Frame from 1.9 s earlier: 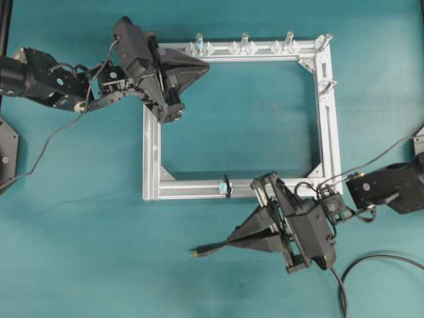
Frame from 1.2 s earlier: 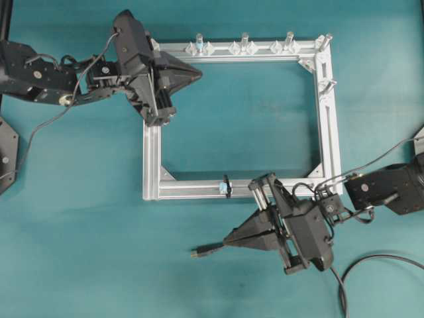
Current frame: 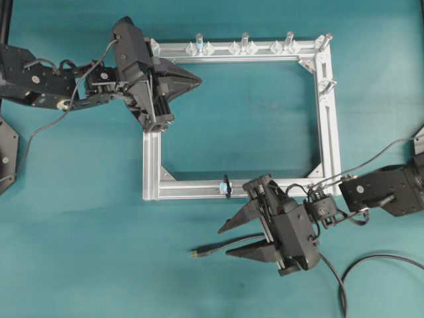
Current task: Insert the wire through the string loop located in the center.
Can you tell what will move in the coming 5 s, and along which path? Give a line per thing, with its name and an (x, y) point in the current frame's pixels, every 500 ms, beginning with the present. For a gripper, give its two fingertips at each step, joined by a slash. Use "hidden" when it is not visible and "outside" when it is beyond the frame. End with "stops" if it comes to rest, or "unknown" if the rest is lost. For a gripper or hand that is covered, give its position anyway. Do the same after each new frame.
black USB cable: (321, 257) (321, 257) (321, 257) (321, 257) (321, 257) (321, 257) (324, 256) (327, 255) (332, 253) (340, 246) (348, 240)
robot's left gripper: (198, 79)/(200, 83) (197, 80)/(199, 84) (194, 86)/(195, 90) (193, 90)/(194, 93) (194, 90)/(195, 94) (194, 92)/(195, 96) stops
robot's right gripper: (231, 262)/(220, 234) (234, 259)/(224, 233) (230, 259)/(220, 235) (230, 258)/(221, 236) (228, 251)/(226, 246) (230, 251)/(228, 246) (231, 250)/(229, 245) (237, 246)/(235, 241) (243, 244)/(241, 238) (265, 230)/(262, 225) (275, 199)/(273, 193)

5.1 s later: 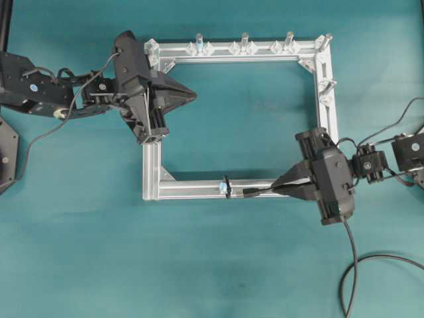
black USB cable: (350, 238) (350, 236) (349, 235) (339, 235) (329, 236) (319, 237) stops
robot's left gripper: (194, 94)/(195, 98) (194, 94)/(195, 97) (194, 94)/(195, 98) (194, 94)/(195, 98) (194, 94)/(195, 98) (194, 94)/(195, 98) (194, 95)/(195, 99) (199, 126)/(199, 130) (207, 161)/(206, 166) (199, 180)/(198, 185) (205, 177)/(203, 195)
robot's right gripper: (275, 193)/(273, 188) (276, 187)/(275, 182) (275, 185)/(275, 180) (270, 184)/(270, 178) (248, 185)/(247, 180) (232, 187)/(231, 182) stops

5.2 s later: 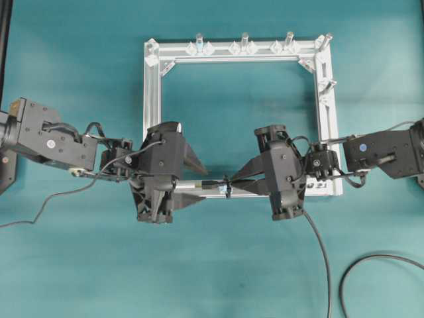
black USB cable: (319, 237) (318, 237) (318, 237) (319, 237) (319, 237) (320, 237) (322, 237) (317, 238) (303, 239) (287, 239) (271, 237)
robot's left gripper: (207, 168)/(204, 205) (206, 168)/(203, 208) (225, 169)/(224, 206) (224, 179)/(223, 195) (224, 179)/(224, 196) (224, 180)/(223, 196) (225, 179)/(224, 196) (223, 179)/(222, 196) (199, 173)/(198, 186) (185, 172)/(184, 185) (157, 169)/(156, 182)
robot's right gripper: (231, 187)/(230, 182) (230, 187)/(230, 182) (230, 187)/(230, 181) (231, 187)/(230, 182) (231, 188)/(231, 182) (232, 188)/(231, 182) (235, 205)/(229, 165) (237, 205)/(231, 164) stops

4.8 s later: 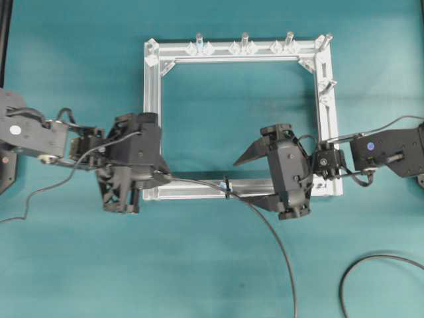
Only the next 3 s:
black USB cable: (277, 238) (263, 237) (262, 236) (260, 235) (259, 235) (263, 236) (268, 237)
robot's left gripper: (169, 170)/(168, 183) (144, 168)/(143, 180) (140, 168)/(139, 179) (130, 169)/(130, 180) (129, 172)/(129, 183) (129, 175)/(128, 185) (129, 167)/(128, 195)
robot's right gripper: (240, 204)/(234, 164) (241, 204)/(235, 164) (247, 204)/(241, 163) (249, 203)/(243, 163) stops

